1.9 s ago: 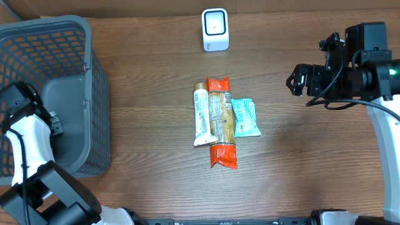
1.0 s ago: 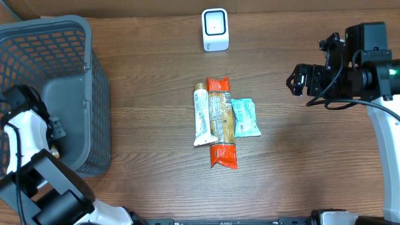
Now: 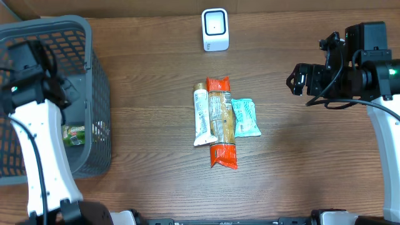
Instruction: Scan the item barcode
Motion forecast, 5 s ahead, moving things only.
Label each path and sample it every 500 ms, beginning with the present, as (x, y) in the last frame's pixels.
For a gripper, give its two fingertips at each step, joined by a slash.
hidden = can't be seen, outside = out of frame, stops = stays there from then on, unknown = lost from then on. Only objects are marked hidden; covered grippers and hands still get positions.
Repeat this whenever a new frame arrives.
green snack packet: (82, 134) (82, 134) hidden hidden (59, 72) (114, 59) (187, 90) (189, 104) (188, 107) (185, 108) (184, 109)
robot's left gripper: (60, 102)/(61, 102) (81, 126)/(89, 117) (92, 136)/(96, 130) (90, 131)/(91, 130) (47, 72)/(48, 71) (135, 47)/(137, 47) (184, 94)/(185, 94) (187, 114)/(188, 114) (190, 97)/(192, 97) (181, 81)/(186, 80) (132, 68)/(145, 63)
robot's right gripper: (289, 84)/(322, 87) (289, 84)/(322, 87) (289, 84)/(322, 87) (289, 83)/(322, 87) (289, 83)/(322, 86) (289, 83)/(322, 86) (289, 84)/(322, 87) (289, 84)/(322, 87) (289, 84)/(322, 87) (289, 86)/(322, 89) (257, 84)/(286, 83)

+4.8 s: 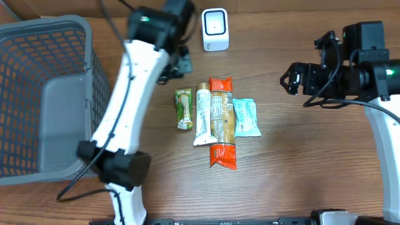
green snack packet: (184, 109) (184, 109) (184, 109) (185, 111) (189, 117) (193, 116) hidden hidden hidden (229, 8) hidden
robot's left gripper: (169, 76)/(175, 75) (51, 89)/(90, 62) (41, 98)/(78, 69) (49, 105)/(85, 79) stops
robot's right gripper: (281, 83)/(313, 86) (204, 94)/(231, 87) (178, 113)/(201, 108) (182, 117)/(195, 115) (190, 124)/(192, 124) (204, 84)/(206, 84) (225, 21)/(227, 21) (228, 6)/(229, 5) (235, 17)/(236, 16) (239, 17)/(239, 16) (235, 20)/(236, 19)

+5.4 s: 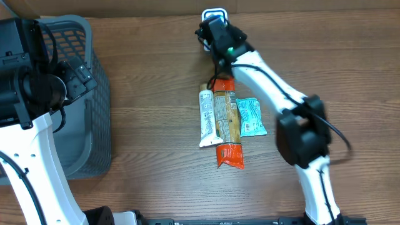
green snack packet: hidden (318, 10) (352, 107) (348, 108) (346, 105) stops
robot's right gripper: (234, 38)/(234, 37) (318, 48)/(319, 48) (344, 105)/(344, 106) (327, 85)/(343, 106) (247, 78)/(270, 85) (201, 116)/(223, 112) (201, 118)/(218, 117) (202, 119)/(217, 119) (195, 127)/(212, 124) (199, 129)/(211, 128) (204, 132)/(207, 132)

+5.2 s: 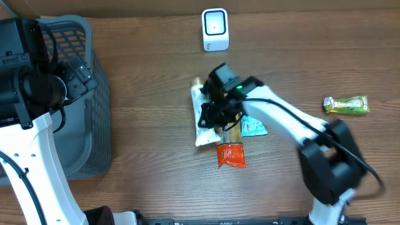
white tube with gold cap: (202, 112) (203, 91) (211, 51) (220, 22) (227, 14) (232, 16) (230, 24) (227, 30) (274, 52) (320, 80) (339, 101)
robot's right gripper: (202, 128)/(205, 128) (202, 107)/(203, 105) (210, 81)/(213, 80) (233, 32)/(235, 32) (232, 23)/(234, 21) (247, 25)/(248, 24) (242, 32)/(243, 31) (242, 34)/(243, 32) (245, 35)/(248, 33) (318, 72)/(320, 73) (330, 95)/(336, 103)

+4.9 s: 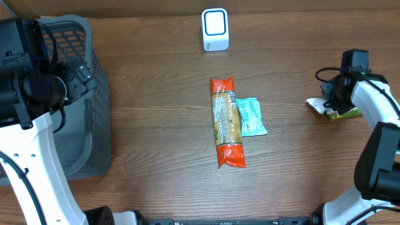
orange-ended spaghetti pack: (227, 122) (227, 122) (227, 122) (227, 122) (227, 122) (229, 122) (230, 121) (226, 118) (212, 121) (206, 125) (204, 124)
robot's right gripper: (329, 97)/(333, 102) (313, 89)/(329, 101) (254, 90)/(274, 96) (225, 118)/(243, 117) (212, 130)/(230, 122) (220, 133)/(235, 123) (231, 129)/(236, 125) (227, 124)/(231, 121) (195, 133)/(208, 128) (201, 120)/(214, 118) (215, 126)/(228, 126)

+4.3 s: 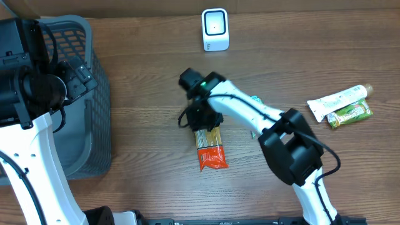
orange-ended spaghetti pack: (207, 126) (205, 125) (203, 124) (201, 123) (200, 111) (199, 99) (199, 108) (197, 123) (202, 120) stops
robot's right gripper: (196, 130)/(206, 127) (218, 108)/(235, 107) (207, 136)/(218, 137) (209, 134)/(210, 134) (210, 115)/(210, 115) (209, 111)/(209, 111) (208, 110)/(208, 110) (204, 124)/(204, 124) (214, 105)/(225, 99) (203, 138)/(214, 123) (207, 135)/(218, 120)

